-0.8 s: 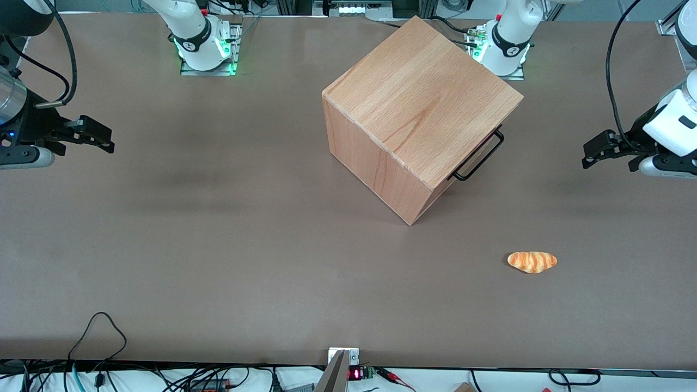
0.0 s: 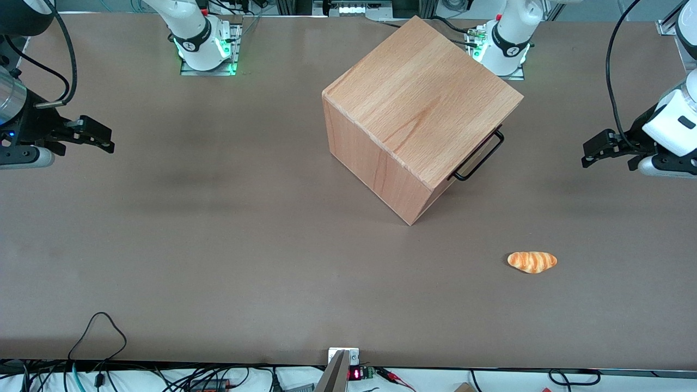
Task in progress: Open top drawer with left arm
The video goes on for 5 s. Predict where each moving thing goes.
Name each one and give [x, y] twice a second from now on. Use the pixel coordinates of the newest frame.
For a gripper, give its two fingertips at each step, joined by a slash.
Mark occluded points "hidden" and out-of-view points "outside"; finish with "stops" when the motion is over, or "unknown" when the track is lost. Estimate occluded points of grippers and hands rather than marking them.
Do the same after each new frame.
wooden drawer with black handle: [437, 127] [437, 127] [437, 127] [437, 127] [437, 127] [438, 129] [447, 136] [478, 162] [495, 175] stops
right gripper: [585, 146]/[583, 166] [554, 142]/[553, 160] [524, 139]/[523, 155] [497, 138]/[494, 154] [488, 142]/[485, 156] [484, 146]/[480, 161] [487, 154]/[484, 169] [521, 179]/[518, 195] [537, 191]/[535, 208] [547, 186]/[544, 203] [555, 179]/[553, 195]

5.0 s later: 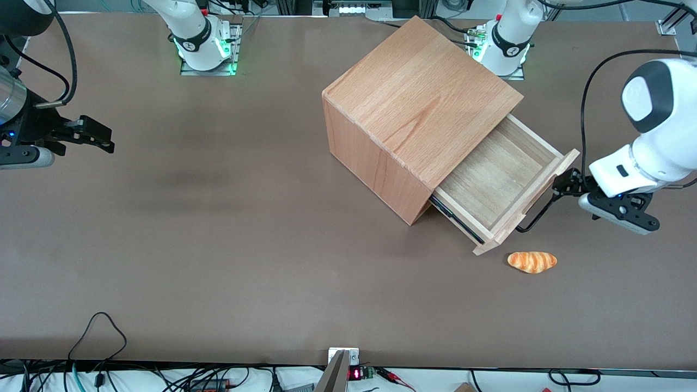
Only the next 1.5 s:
right gripper: [555, 179]/[553, 195] [580, 147]/[578, 168] [596, 128]/[594, 149] [598, 128]/[595, 149]

